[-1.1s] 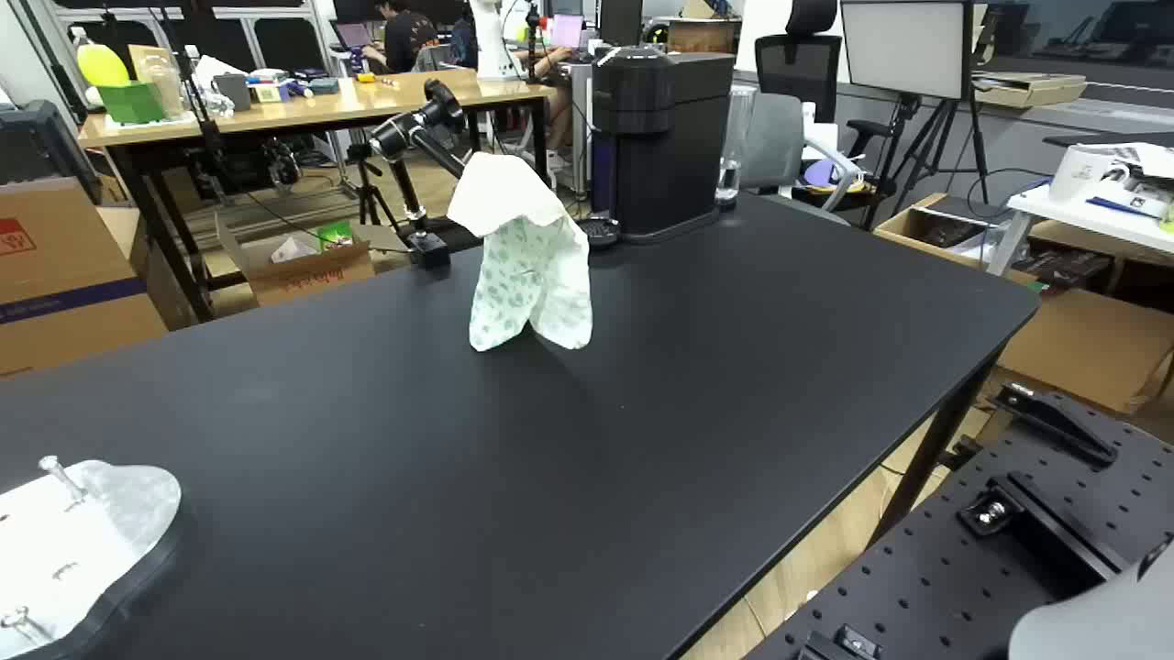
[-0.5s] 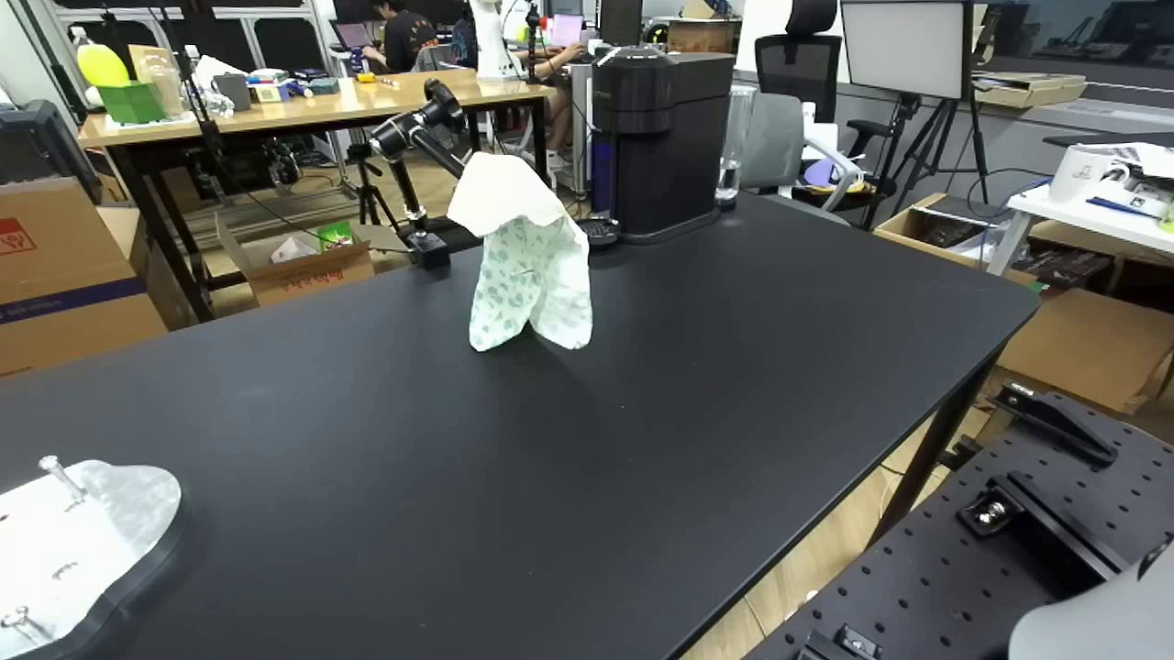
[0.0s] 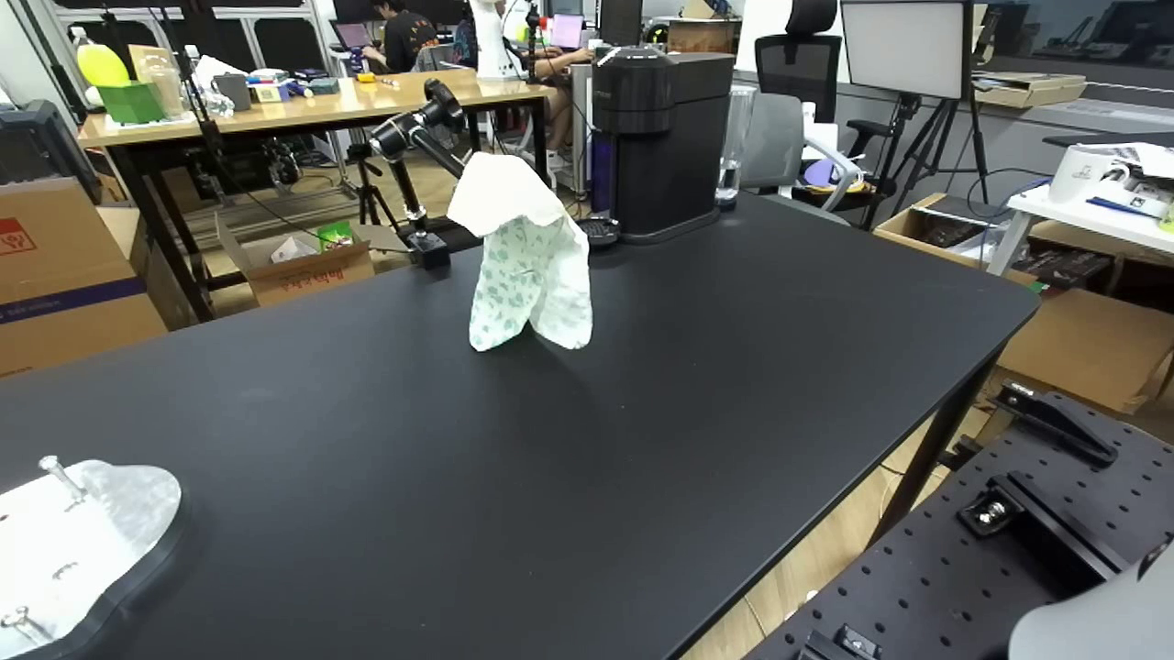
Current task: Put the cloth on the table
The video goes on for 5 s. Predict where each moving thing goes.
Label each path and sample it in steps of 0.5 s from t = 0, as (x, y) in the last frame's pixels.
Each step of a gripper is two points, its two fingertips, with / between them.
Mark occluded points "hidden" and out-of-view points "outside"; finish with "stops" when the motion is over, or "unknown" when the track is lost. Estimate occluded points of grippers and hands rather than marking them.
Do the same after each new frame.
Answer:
white cloth with green pattern: (525, 251) (525, 251) (525, 251) (525, 251) (525, 251) (526, 252) (522, 255) (512, 261) (508, 278) (553, 356) (614, 391)
black robot gripper: outside outside (608, 182)/(669, 143) (571, 231)/(619, 186) (547, 225)/(586, 189) (538, 221)/(559, 200) (534, 229)/(539, 218) (522, 252)/(521, 241) (520, 269)/(512, 258) (581, 255)/(573, 242) (640, 238)/(629, 226)

